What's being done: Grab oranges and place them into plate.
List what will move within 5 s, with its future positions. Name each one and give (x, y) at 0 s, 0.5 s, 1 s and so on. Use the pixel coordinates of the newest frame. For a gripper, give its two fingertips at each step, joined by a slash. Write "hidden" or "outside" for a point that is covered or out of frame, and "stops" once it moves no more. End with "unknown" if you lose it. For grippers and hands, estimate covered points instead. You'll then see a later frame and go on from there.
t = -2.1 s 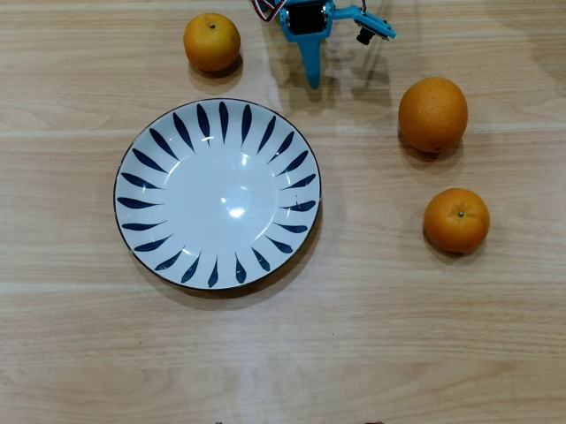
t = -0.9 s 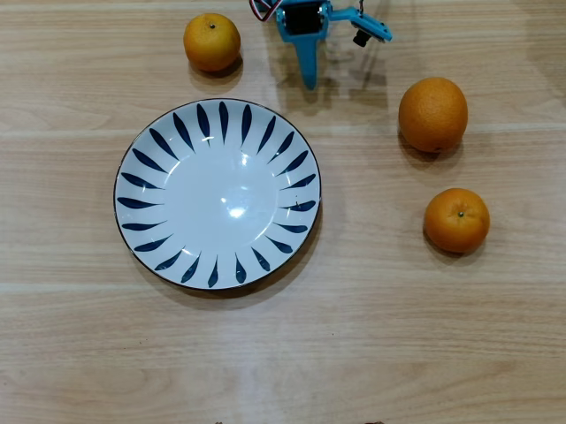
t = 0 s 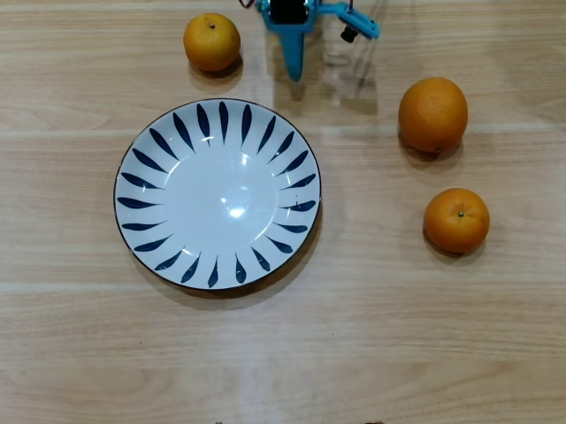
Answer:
gripper: (295, 86)/(295, 86) outside outside (233, 8)/(220, 8) (238, 14)/(192, 6) (241, 44)/(200, 33) (243, 39)/(189, 20) (249, 56)/(198, 36) (246, 56)/(196, 34) (246, 57)/(217, 45) (243, 43)/(215, 32)

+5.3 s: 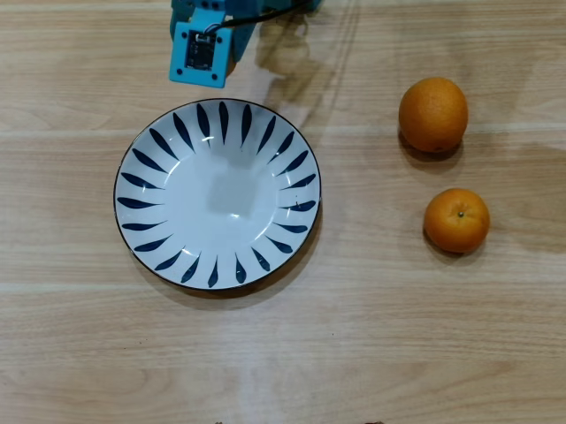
small yellowish orange: (206, 49) (224, 94) (241, 139) (256, 153) (262, 161) stops
large orange: (433, 115) (433, 115) (433, 115) (433, 115) (433, 115) (434, 115) (436, 116) (406, 129) (235, 144) (178, 170) (183, 175)
gripper: (232, 61)/(199, 52) (264, 138)/(211, 132) (316, 127)/(264, 128) (438, 73)/(387, 83) (470, 94)/(398, 108) (464, 124)/(397, 128) (465, 125)/(417, 128) (437, 121)/(386, 133) (279, 157)/(222, 168) (201, 149)/(139, 154) (223, 152)/(151, 164)

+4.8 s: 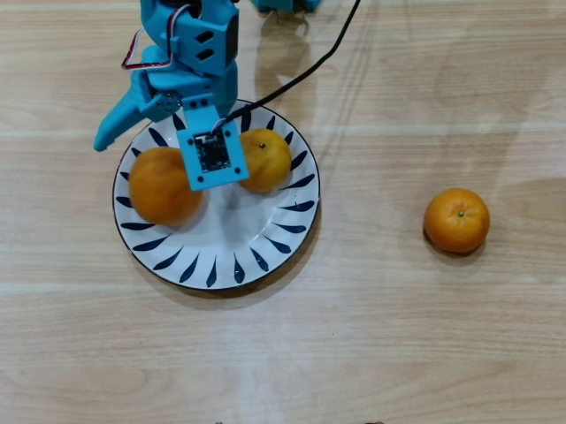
large orange: (166, 186) (182, 170) (165, 172) stops
small deep-colored orange: (456, 221) (456, 221) (456, 221) (456, 221) (456, 221) (457, 221) (448, 219) (393, 204) (317, 189) (198, 186) (227, 219)
gripper: (204, 148)/(131, 155) (314, 136)/(239, 152) (469, 144)/(437, 159) (513, 187)/(462, 213) (497, 219)/(443, 244) (486, 226)/(432, 250) (484, 227)/(440, 246) (480, 225)/(443, 241) (343, 194)/(299, 207) (224, 188)/(178, 195) (255, 188)/(186, 204)

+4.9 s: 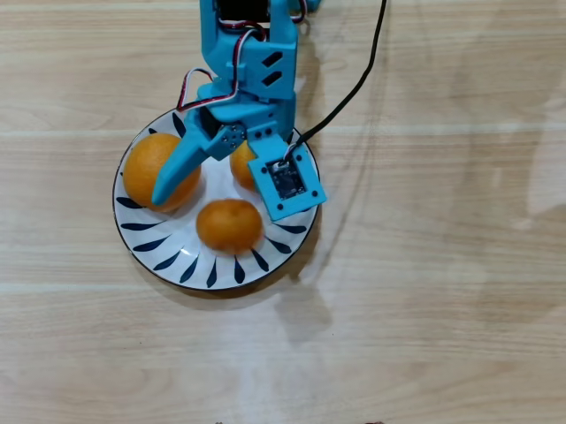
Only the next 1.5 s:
small deep-colored orange: (229, 226) (222, 206) stops
gripper: (255, 192)/(185, 208) (279, 138)/(246, 150) (294, 84)/(294, 84) (297, 86)/(297, 86)

